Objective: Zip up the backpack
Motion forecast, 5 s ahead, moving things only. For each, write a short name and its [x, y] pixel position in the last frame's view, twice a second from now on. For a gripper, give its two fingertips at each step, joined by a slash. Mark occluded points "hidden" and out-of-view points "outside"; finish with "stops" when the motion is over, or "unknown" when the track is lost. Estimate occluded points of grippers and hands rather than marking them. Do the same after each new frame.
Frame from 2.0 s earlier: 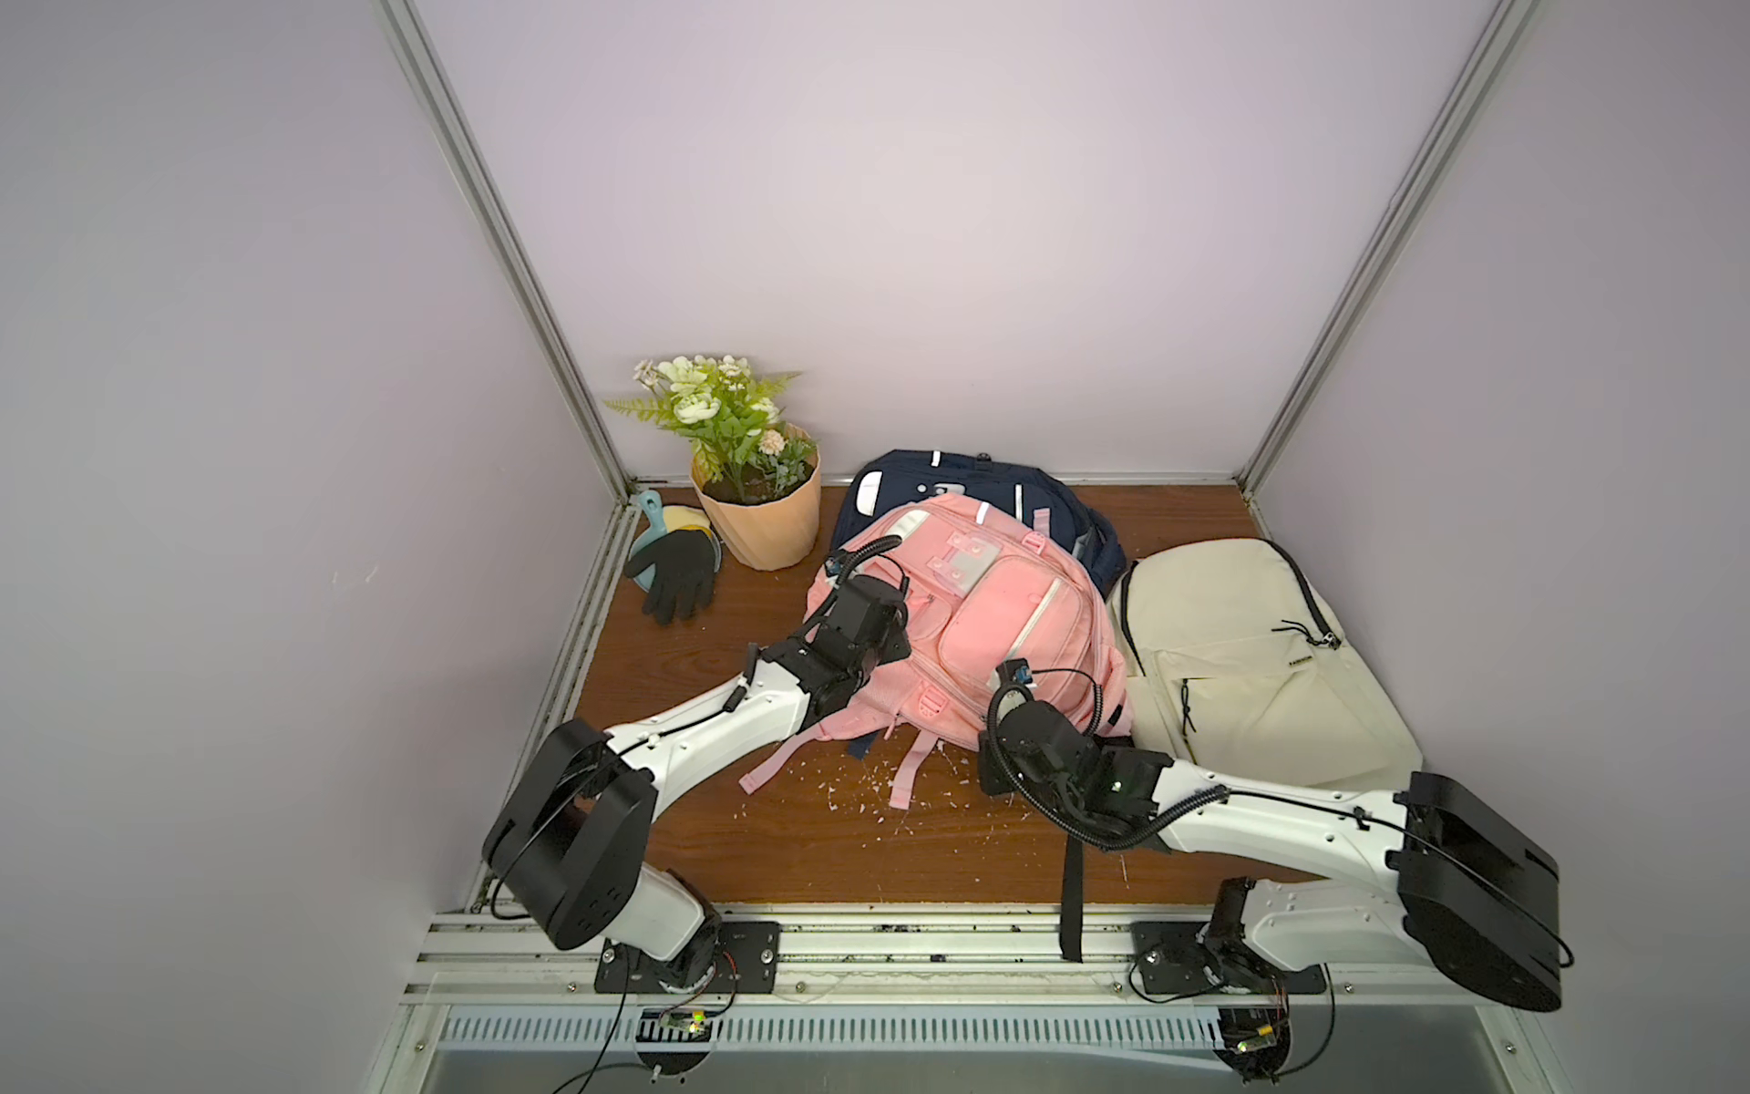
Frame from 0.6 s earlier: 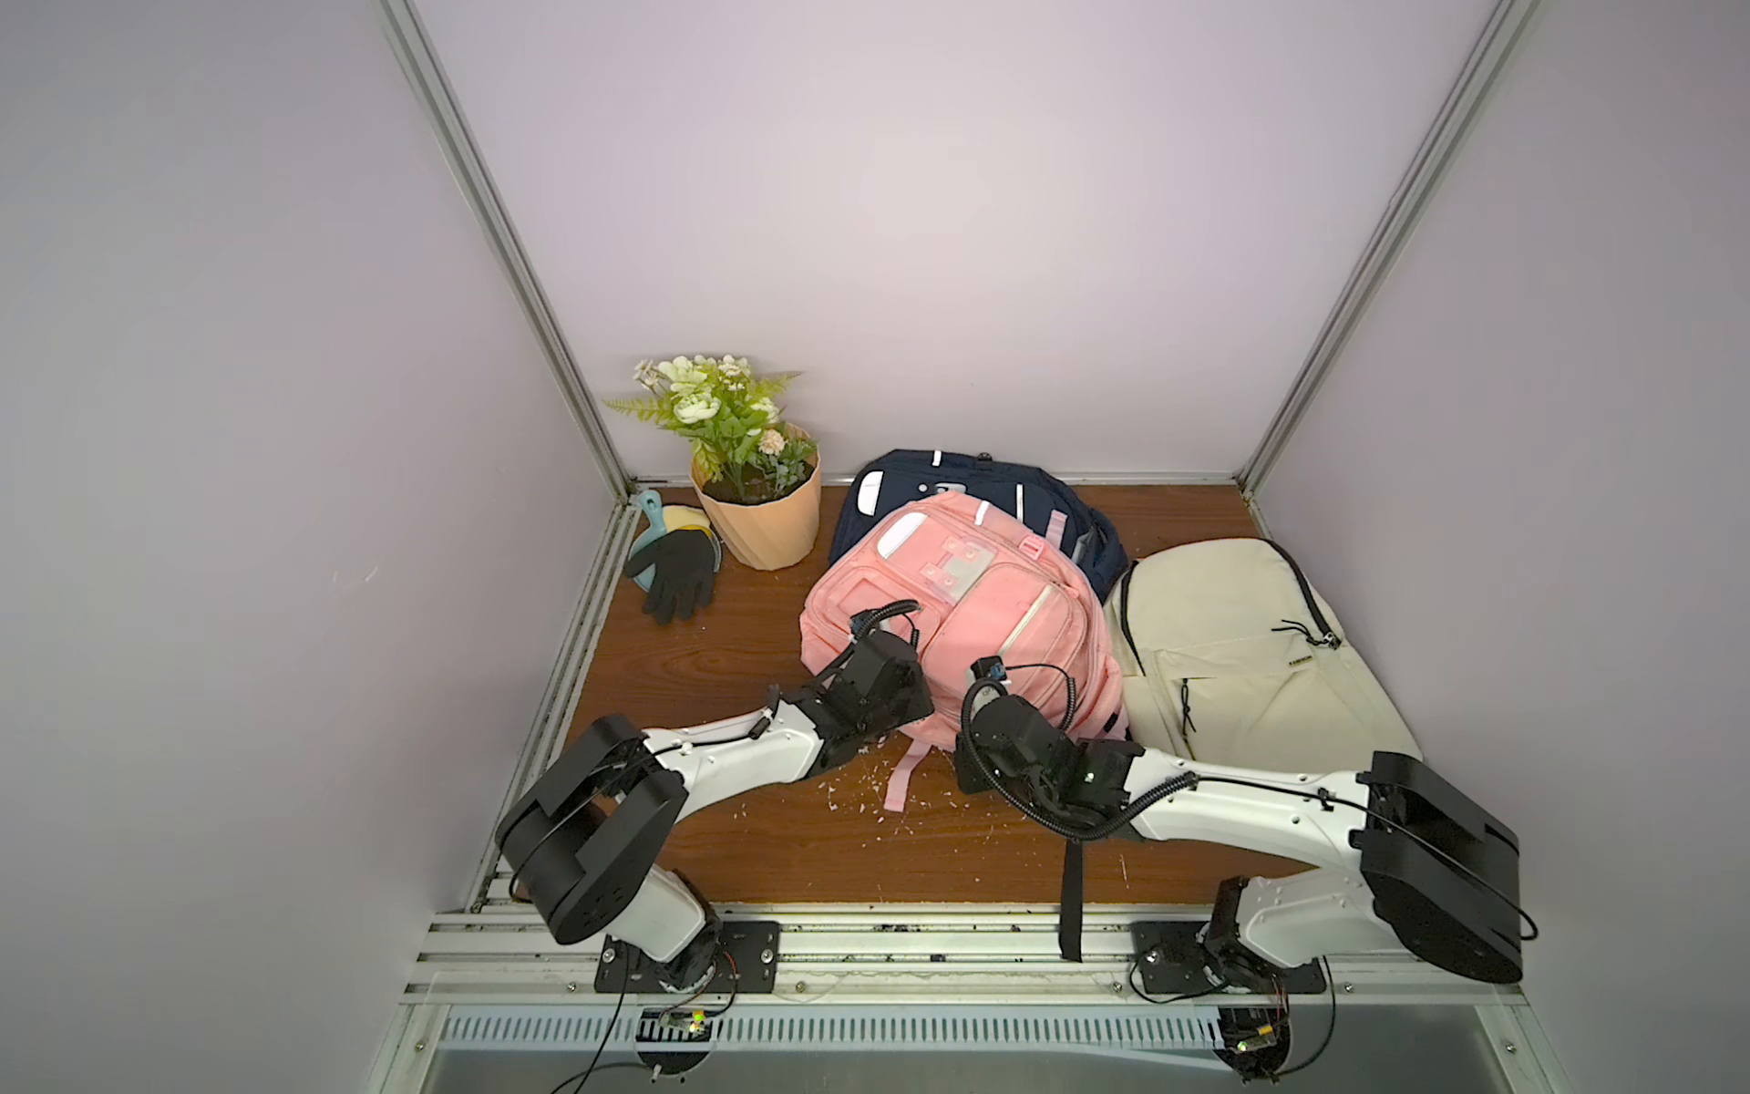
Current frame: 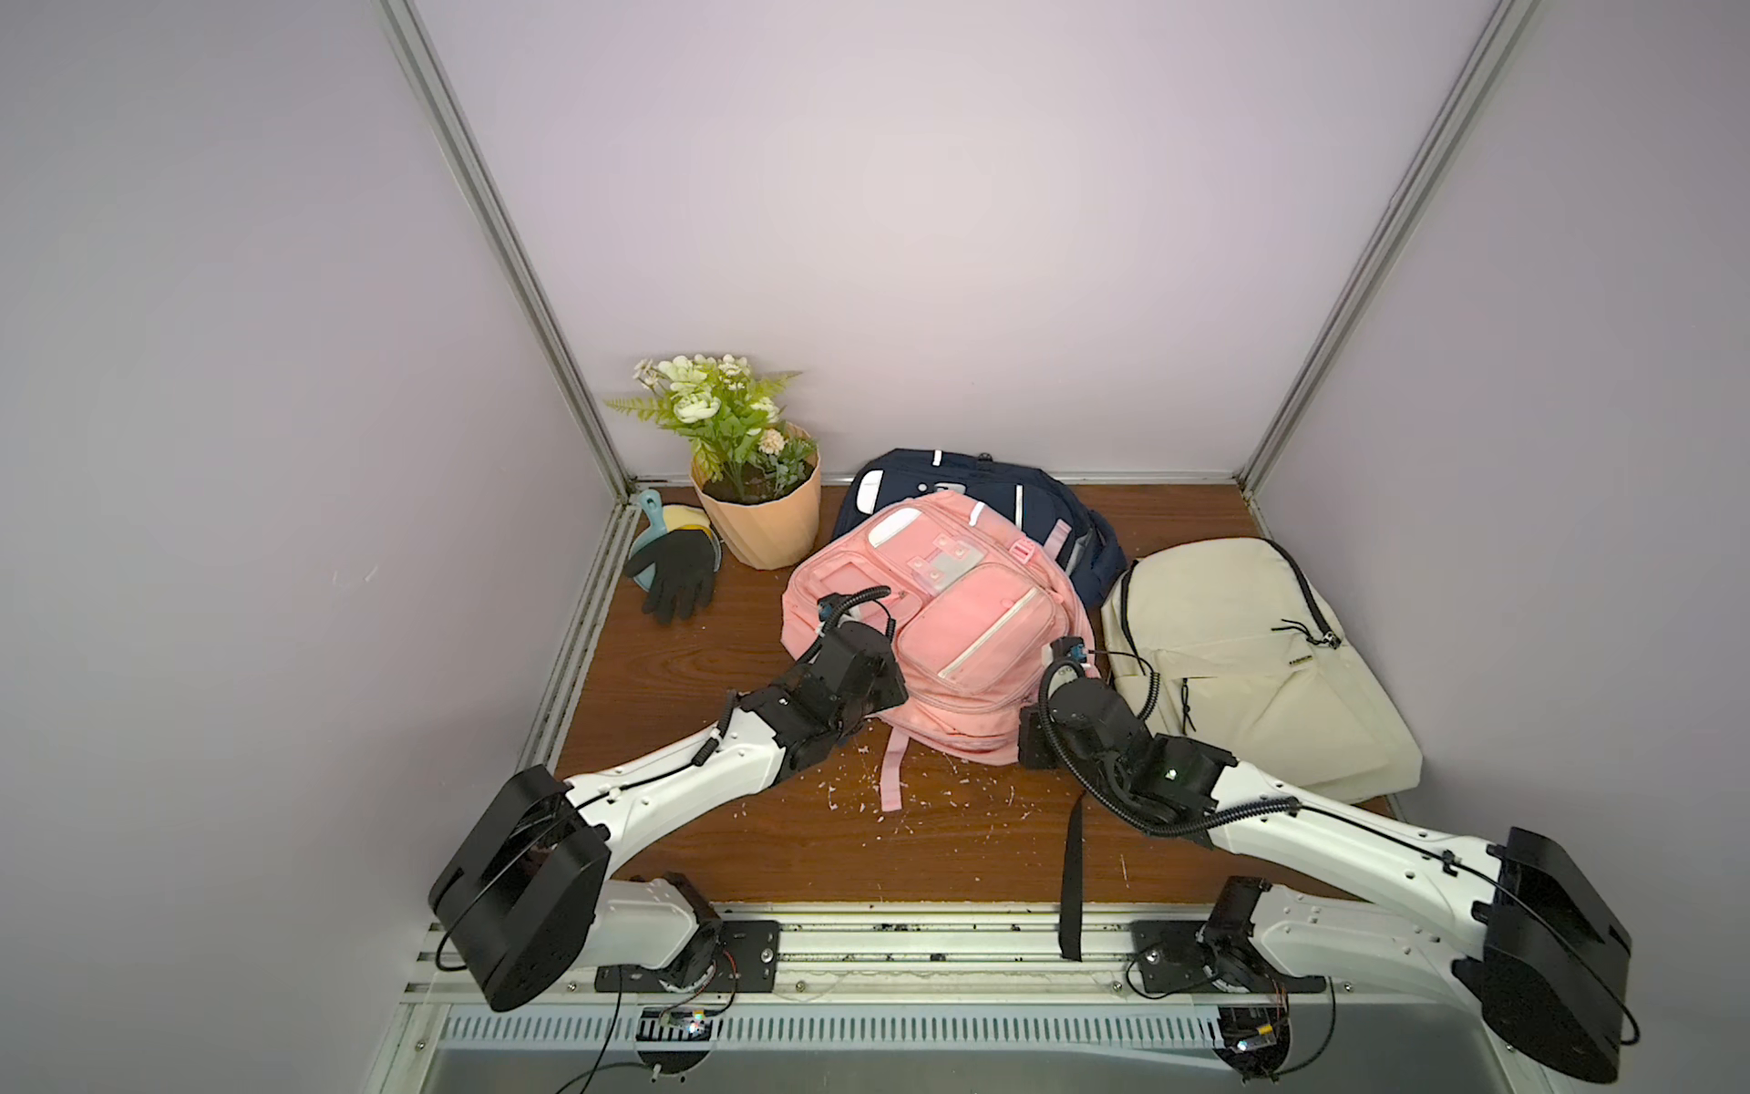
pink backpack: [943, 621] [936, 625] [932, 628] [931, 632] [926, 639] [911, 649] [902, 655] stops
robot's left gripper: [888, 665]/[891, 664] [904, 675]/[948, 687] [955, 701]/[984, 726] [970, 713]/[975, 717] [952, 720]/[957, 724] [941, 701]/[976, 730] [959, 682]/[972, 691] [941, 696]/[947, 701] stops
robot's right gripper: [1018, 714]/[1020, 714] [996, 718]/[999, 717] [984, 724]/[986, 723] [987, 719]/[990, 719] [1034, 670]/[1036, 670] [994, 677]/[996, 676] [980, 692]/[982, 691] [999, 661]/[1001, 660] [990, 663]/[992, 663] [1004, 663]/[1007, 663] [1012, 643]/[1015, 643]

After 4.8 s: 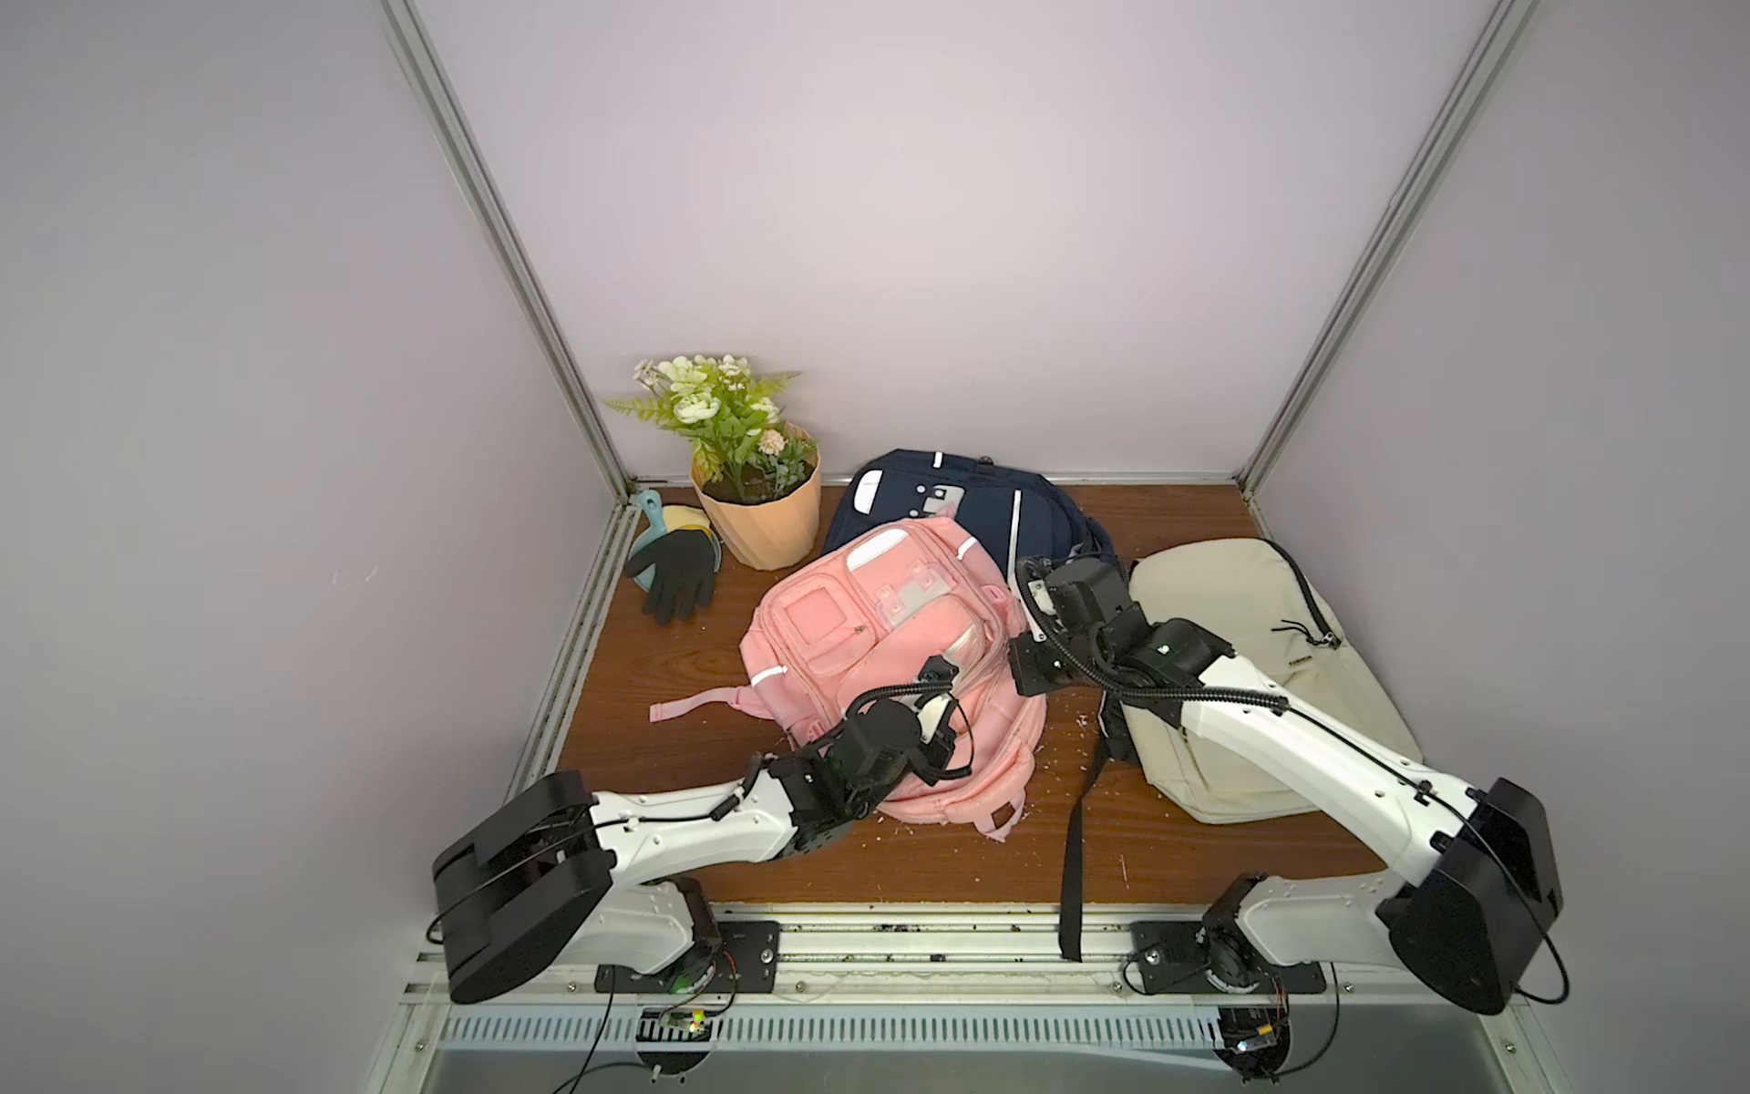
pink backpack: [894, 662] [892, 668] [889, 675] [882, 689] [876, 694] [879, 686] [862, 669] [845, 656] [848, 656] [850, 656] [900, 648]
robot's left gripper: [947, 699]/[954, 704] [924, 698]/[954, 717] [933, 668]/[959, 683] [929, 699]/[937, 704] [919, 716]/[927, 723] [916, 688]/[963, 717] [813, 643]/[878, 643] [869, 662]/[930, 686] [725, 663]/[784, 635] [752, 681]/[790, 661] [838, 724]/[880, 713]
robot's right gripper: [1013, 646]/[1015, 646] [995, 654]/[997, 653] [976, 674]/[978, 673] [986, 643]/[989, 642] [970, 616]/[972, 616] [986, 584]/[1012, 581] [1021, 662]/[1056, 663] [981, 679]/[1018, 682] [938, 708]/[977, 714] [957, 714]/[964, 715] [1042, 651]/[1043, 652]

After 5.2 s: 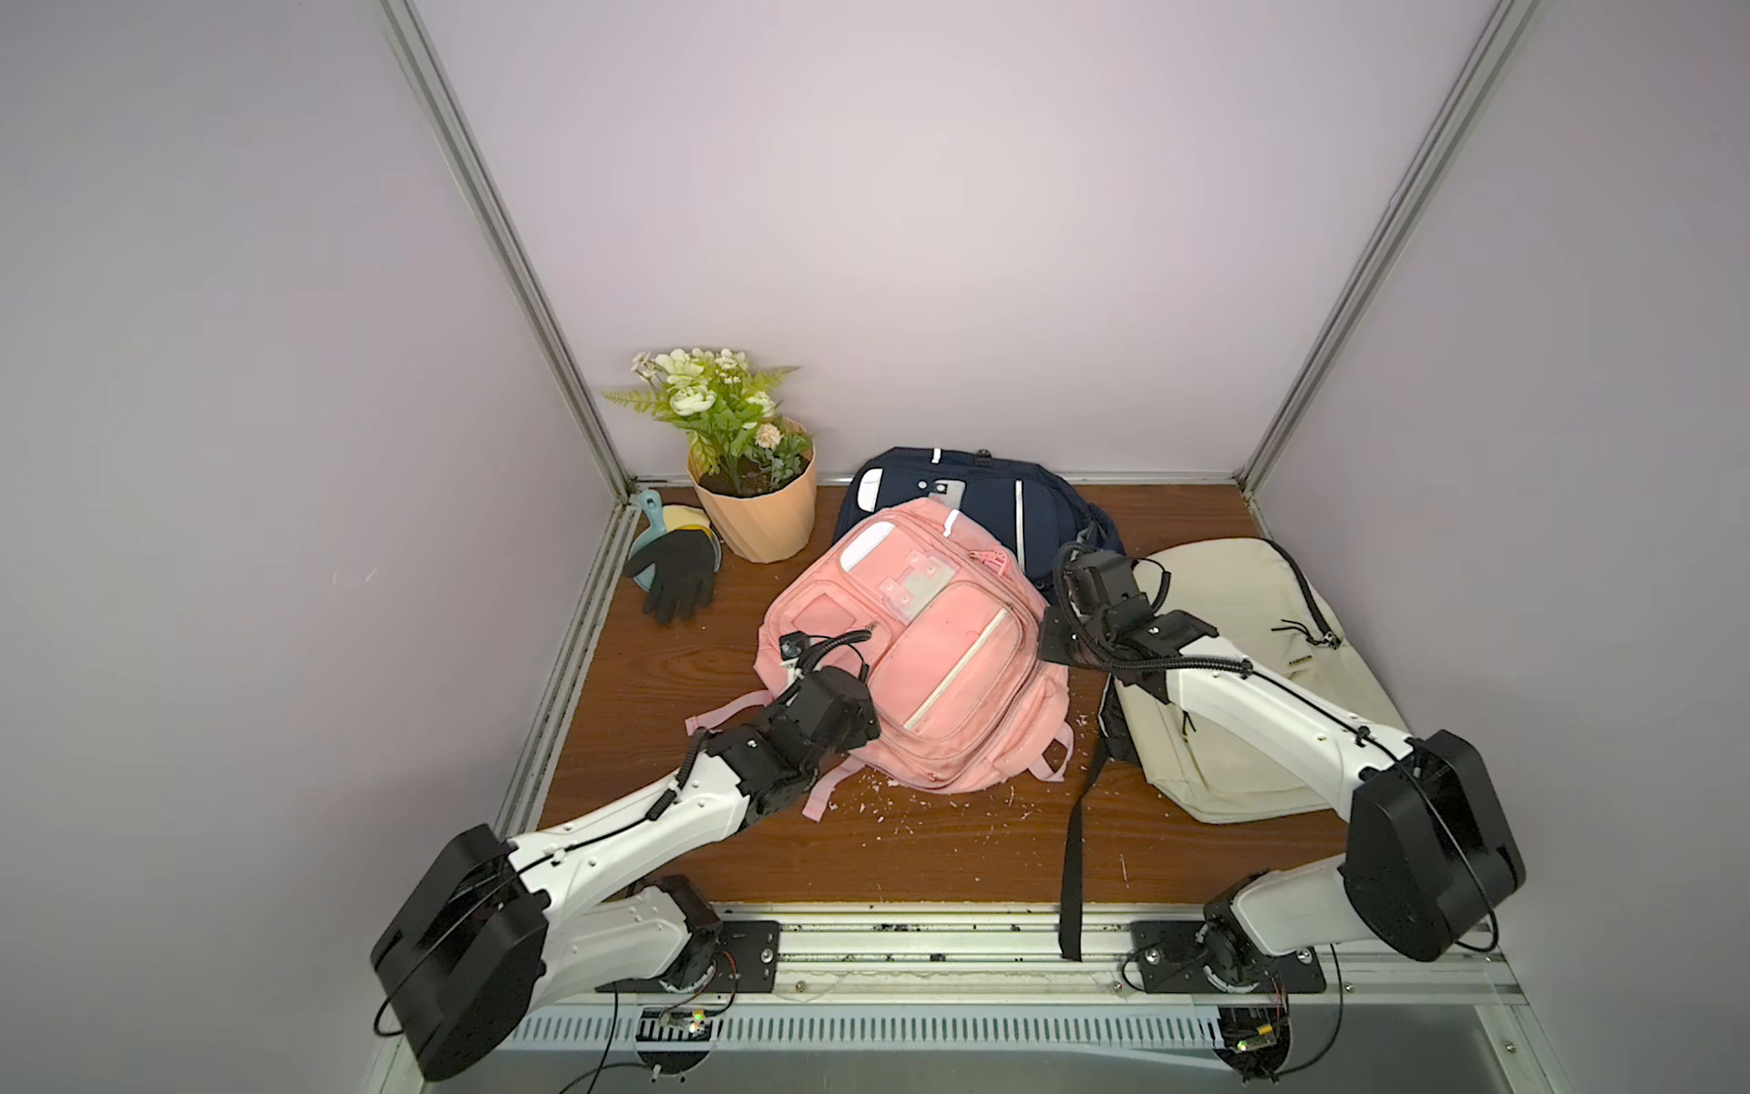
pink backpack: [916, 645] [918, 642] [930, 632] [945, 628] [959, 624] [964, 624] [965, 625] [955, 625] [945, 622] [928, 625] [920, 626]
robot's left gripper: [814, 713]/[867, 694] [771, 708]/[812, 685] [827, 705]/[830, 704] [854, 714]/[857, 713] [872, 704]/[875, 703] [877, 704]/[879, 703] [877, 702]/[879, 700] [864, 699]/[866, 697] [824, 676]/[826, 675] [833, 735]/[875, 705] [872, 751]/[893, 733]
robot's right gripper: [1046, 630]/[1047, 630] [1047, 626]/[1047, 627] [1040, 582]/[1041, 582] [1009, 583]/[1040, 586] [932, 769]/[960, 758] [894, 761]/[922, 753] [903, 733]/[914, 732] [942, 744]/[944, 743] [987, 737]/[990, 737] [950, 760]/[952, 759] [927, 767]/[929, 767]

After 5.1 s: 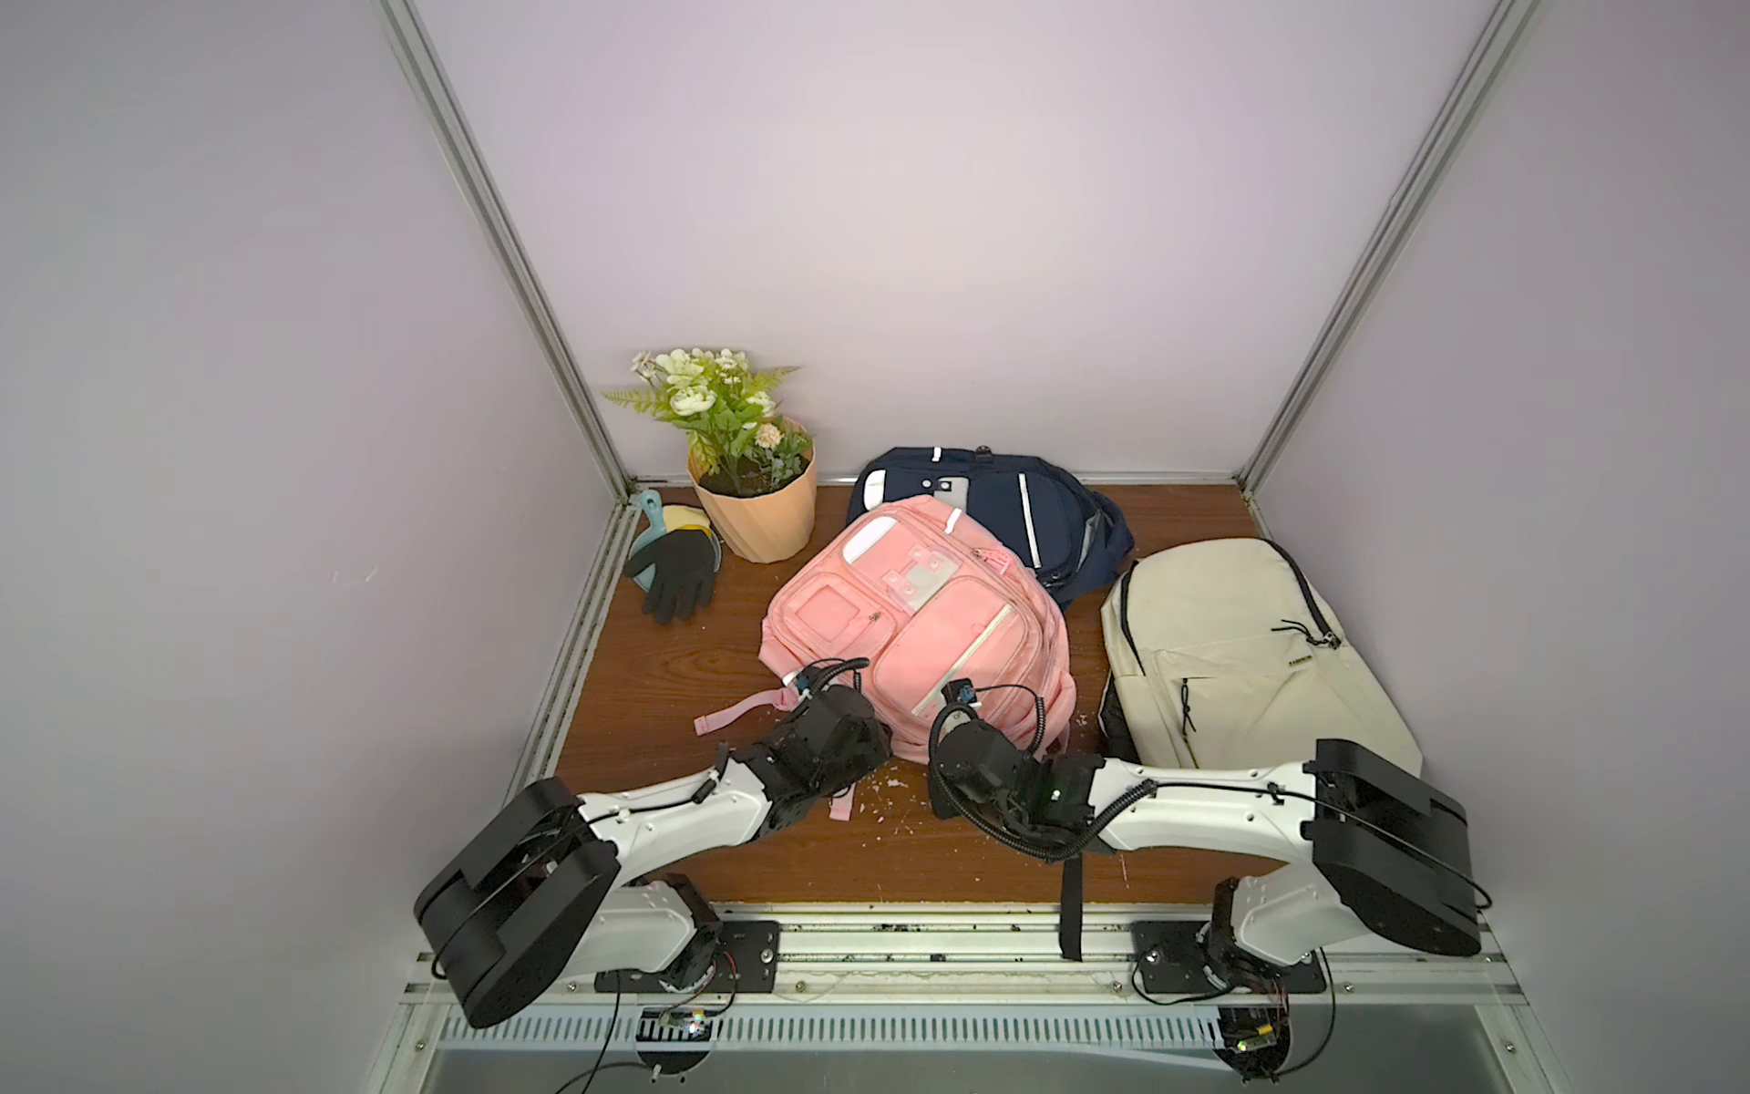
robot's left gripper: [877, 740]/[889, 731] [840, 692]/[843, 690] [858, 653]/[861, 652] [794, 675]/[838, 652] [838, 748]/[881, 721] [870, 735]/[874, 732] [856, 733]/[858, 731] [834, 722]/[870, 712] [921, 705]/[961, 728] [955, 717]/[958, 719] [937, 726]/[940, 728]
robot's right gripper: [928, 767]/[931, 766] [958, 742]/[961, 742] [980, 735]/[982, 735] [939, 750]/[942, 750] [903, 758]/[905, 757] [908, 761]/[911, 761] [983, 717]/[985, 717] [979, 714]/[981, 714] [976, 714]/[978, 713] [980, 715]/[982, 715] [1002, 697]/[1005, 696]

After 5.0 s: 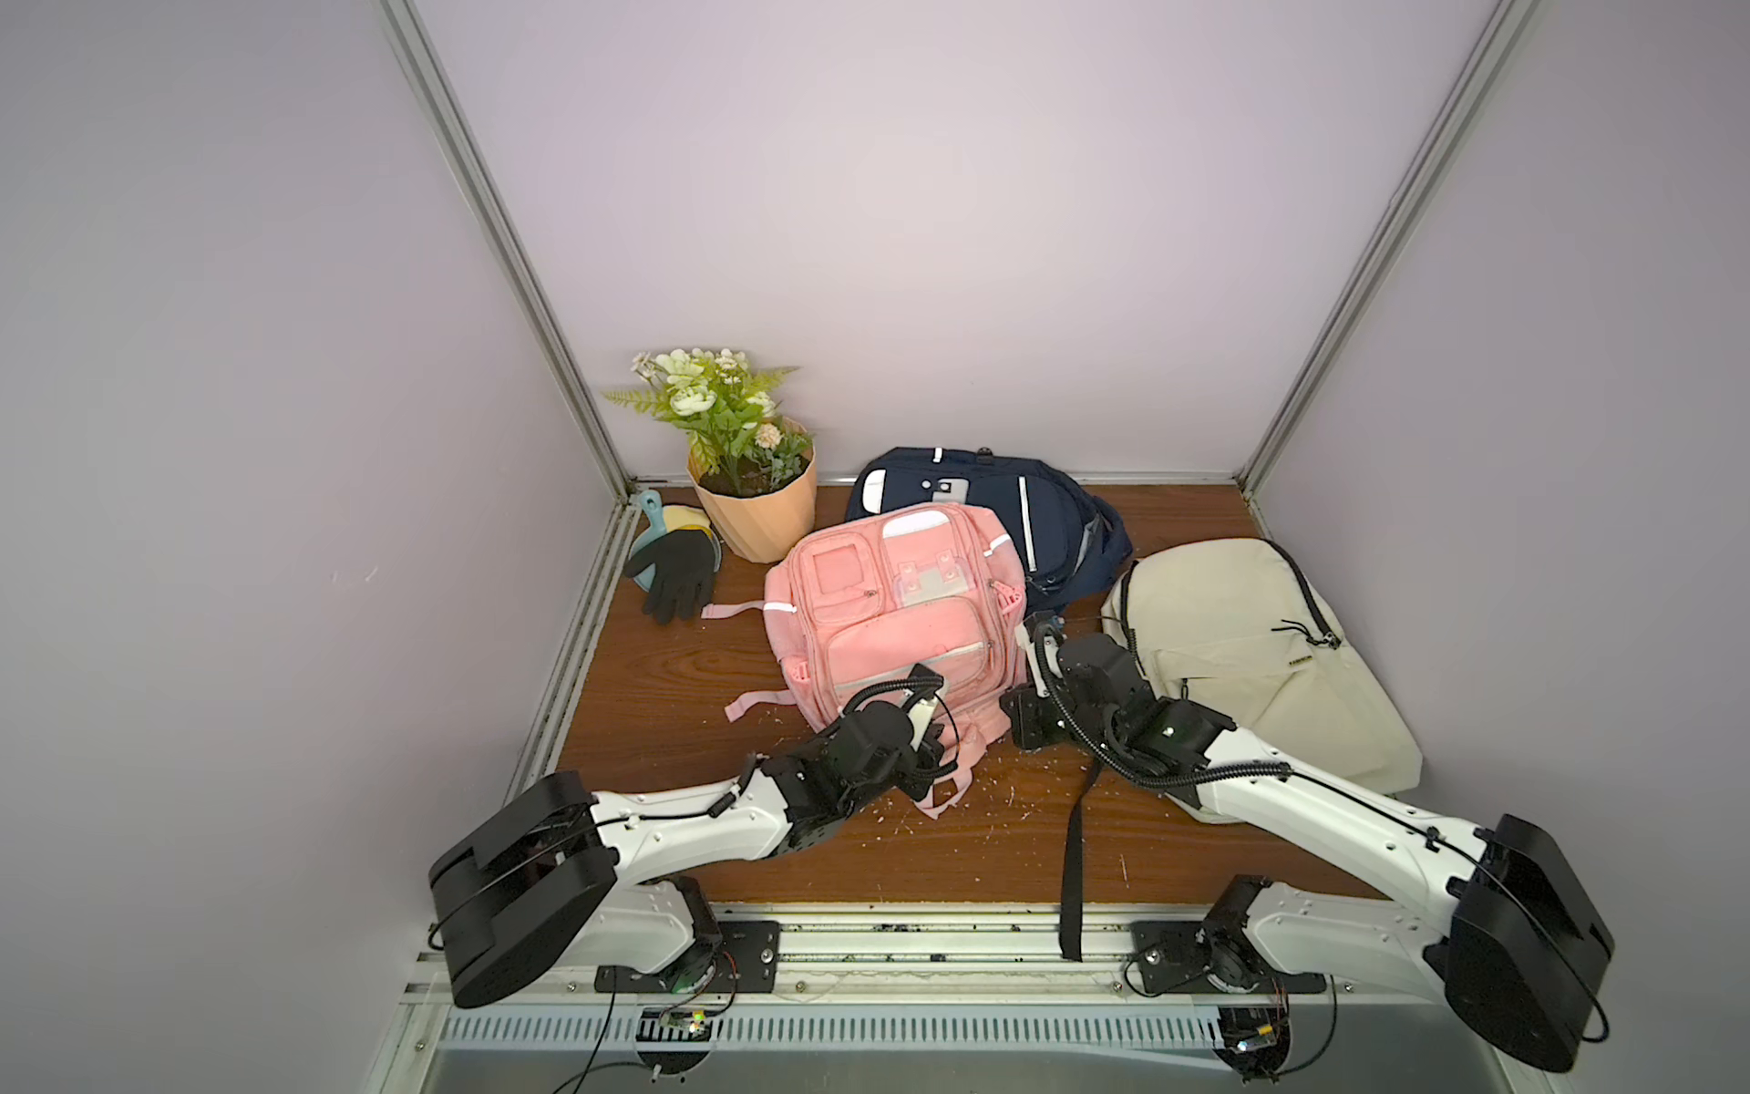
pink backpack: [894, 637] [897, 641] [898, 642] [910, 630] [947, 583] [969, 566] [979, 571] [990, 574] [1005, 574] [1025, 574] [1035, 572]
robot's left gripper: [937, 726]/[940, 728] [925, 734]/[928, 736] [941, 753]/[943, 755] [970, 739]/[972, 741] [1019, 613]/[1022, 613] [1100, 540]/[1103, 540] [1114, 557]/[1117, 556] [1110, 547]/[1113, 546] [1000, 514]/[1051, 499] [852, 599]/[905, 583] [922, 626]/[928, 625]
robot's right gripper: [1002, 697]/[1005, 696] [1029, 649]/[1031, 649] [1032, 608]/[1035, 608] [1035, 585]/[1048, 587] [1096, 588]/[1131, 597] [1080, 677]/[1108, 684] [1037, 659]/[1069, 666] [1058, 635]/[1064, 637] [1087, 620]/[1090, 621] [1119, 604]/[1122, 605] [1142, 566]/[1145, 567]

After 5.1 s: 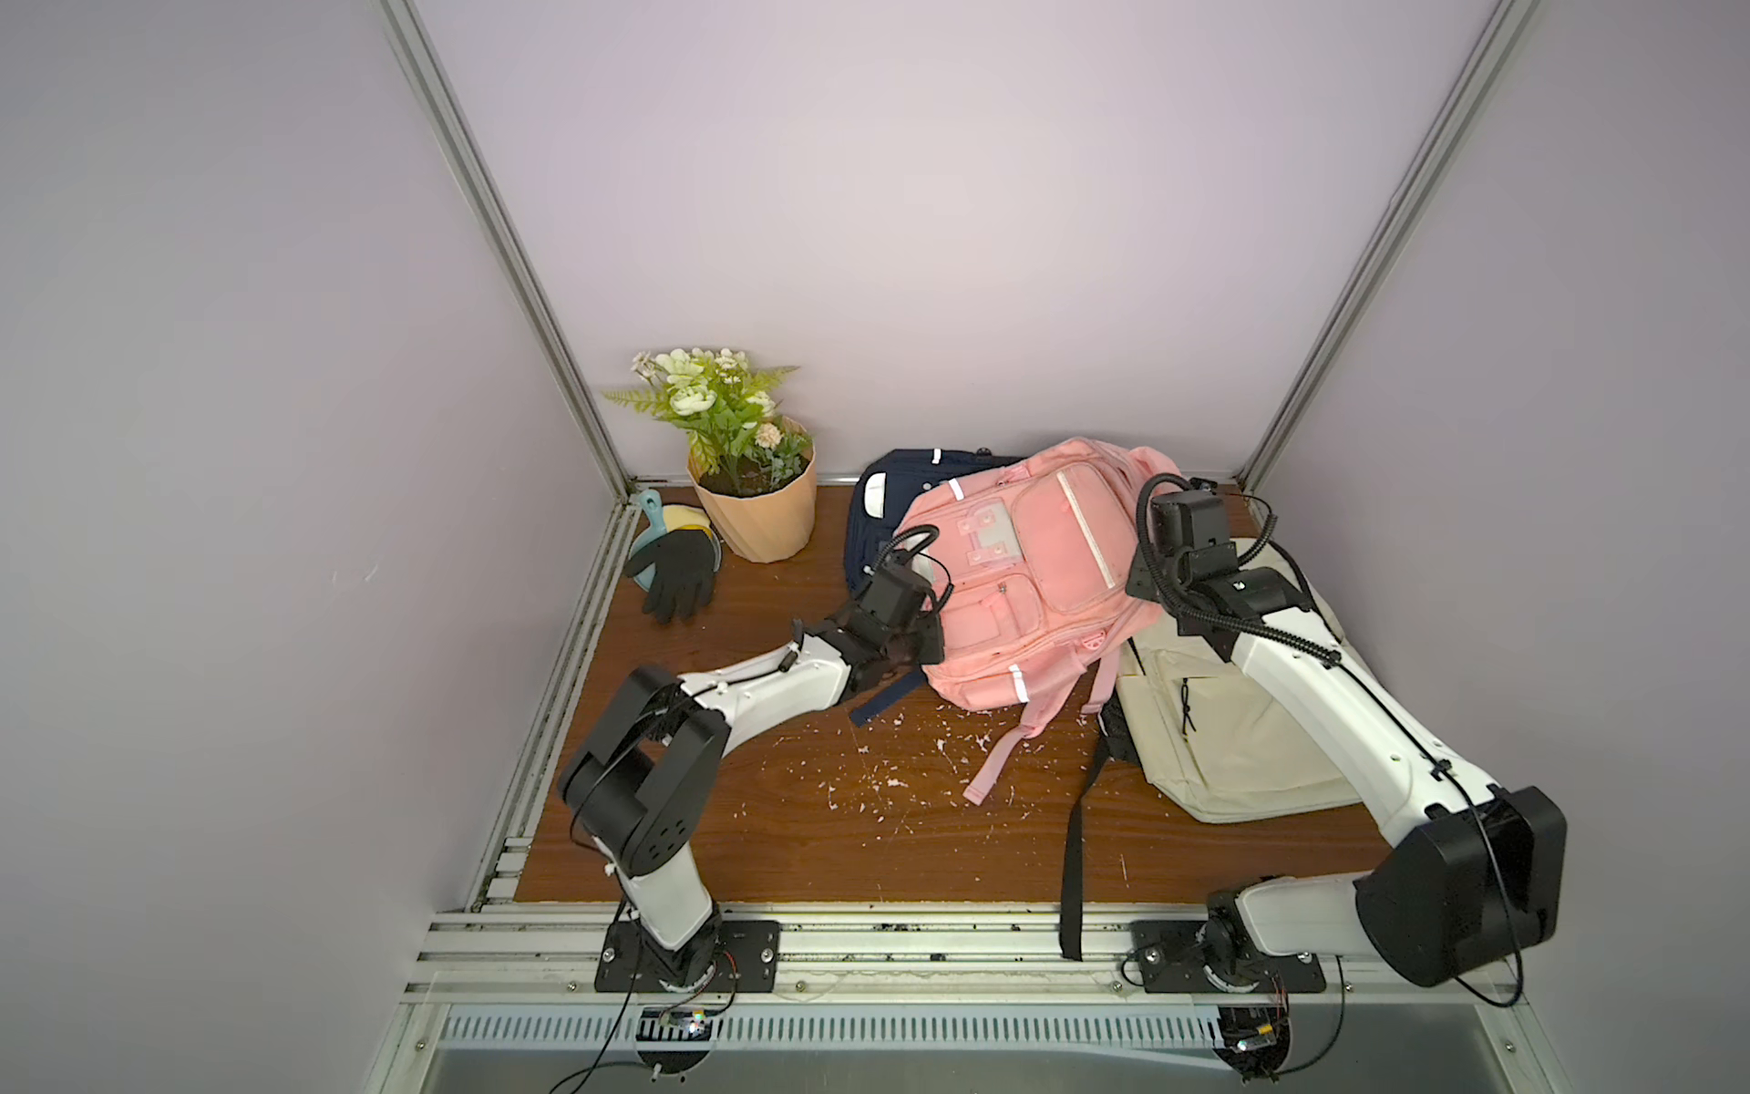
pink backpack: [1036, 572] [1100, 591] [1133, 609] [1134, 622] [1145, 617] [1153, 613] [1167, 606] [1180, 599] stops
navy blue backpack: [974, 544] [974, 544] [974, 544] [974, 544] [974, 544] [964, 556] [934, 591] [905, 626] [888, 643] stops
robot's left gripper: [934, 634]/[941, 633] [1093, 704]/[1100, 704] [1125, 728]/[1176, 748] [912, 636]/[970, 627] [862, 624]/[914, 603] [875, 616]/[913, 600] [878, 614]/[880, 613] [810, 703]/[812, 702] [775, 730]/[777, 729] [776, 729]/[778, 728] [755, 708]/[774, 698]
robot's right gripper: [1153, 555]/[1156, 556] [1230, 490]/[1234, 491] [1227, 501]/[1269, 520] [1048, 564]/[1099, 571] [977, 630]/[1028, 628] [1013, 633]/[1066, 639] [1049, 624]/[1101, 636] [1067, 616]/[1120, 631] [995, 656]/[1050, 654] [993, 675]/[1026, 674] [979, 751]/[984, 750]

